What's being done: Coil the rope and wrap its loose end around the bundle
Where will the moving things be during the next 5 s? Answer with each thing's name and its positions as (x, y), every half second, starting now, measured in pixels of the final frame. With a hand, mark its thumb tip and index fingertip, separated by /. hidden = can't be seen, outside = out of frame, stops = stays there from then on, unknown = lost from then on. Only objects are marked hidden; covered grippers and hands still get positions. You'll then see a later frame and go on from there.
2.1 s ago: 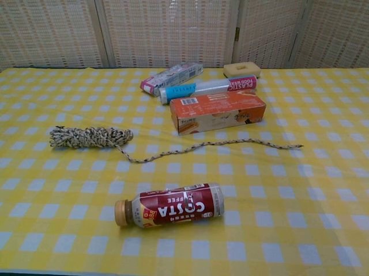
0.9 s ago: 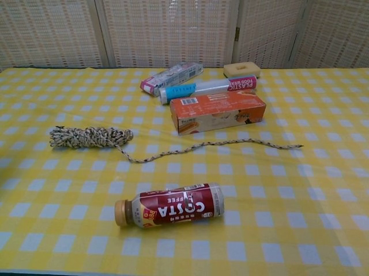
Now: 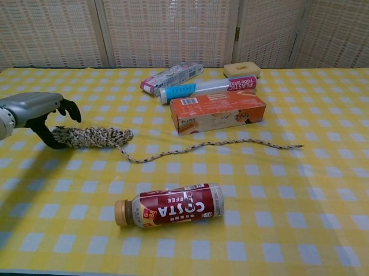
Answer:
speckled rope bundle: (111, 140) (111, 140) (111, 139) (112, 136) (112, 130) (110, 129) (109, 133) (109, 134) (107, 135) (106, 134) (107, 126)
left robot hand: (68, 145)/(80, 121) (76, 147)/(83, 129) (80, 144)/(85, 129) (84, 144)/(86, 129) (80, 140)/(82, 123) (75, 140)/(79, 122) (74, 144)/(78, 126) (73, 145)/(77, 127) (72, 146)/(76, 128) (71, 145)/(75, 127) (74, 137)/(78, 119)
right robot hand: outside outside outside outside (368, 118)/(353, 97) (343, 127)/(330, 109) (300, 143)/(291, 129) (285, 151)/(280, 141) (280, 149)/(277, 144) (278, 148)/(276, 145) (278, 143)/(276, 140)

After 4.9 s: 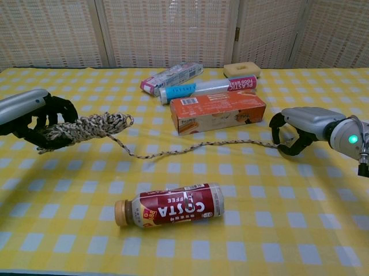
speckled rope bundle: (106, 130) (113, 112) (128, 109) (175, 130) (212, 114) (152, 14) (119, 16) (142, 70) (170, 110) (173, 78) (128, 22)
left robot hand: (72, 141)/(76, 123) (84, 122)/(86, 103) (110, 118)/(110, 99) (157, 142)/(159, 121) (194, 133)/(193, 105) (149, 16)/(135, 2) (119, 12)/(107, 0) (133, 78)/(126, 60) (155, 125)/(154, 103) (159, 97)/(153, 69) (124, 27)/(112, 9)
right robot hand: (278, 147)/(276, 144) (277, 129)/(274, 126) (243, 105)/(240, 103) (182, 60)/(179, 57) (227, 55)/(225, 53) (280, 89)/(278, 86) (284, 116)/(281, 114) (224, 71)/(220, 69) (194, 42)/(190, 40) (227, 58)/(224, 55) (258, 109)/(254, 107)

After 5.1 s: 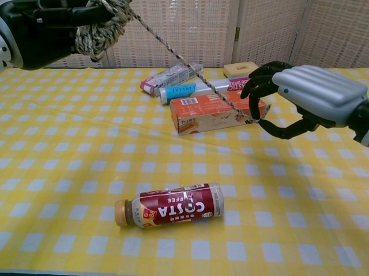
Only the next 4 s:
speckled rope bundle: (116, 13) (110, 22) (123, 79) (154, 103) (179, 101) (190, 66) (174, 41) (147, 34) (132, 40)
left robot hand: (114, 13)/(101, 0) (104, 35)/(88, 11) (109, 92)/(108, 71) (138, 117)/(140, 94) (161, 118)/(163, 90) (173, 93)/(169, 56) (167, 63)/(155, 31) (137, 57)/(124, 24) (121, 61)/(111, 29)
right robot hand: (259, 121)/(256, 120) (259, 132)/(256, 130) (215, 77)/(211, 75) (168, 63)/(164, 60) (189, 53)/(186, 50) (224, 70)/(219, 66) (225, 83)/(220, 78) (248, 86)/(229, 56) outside

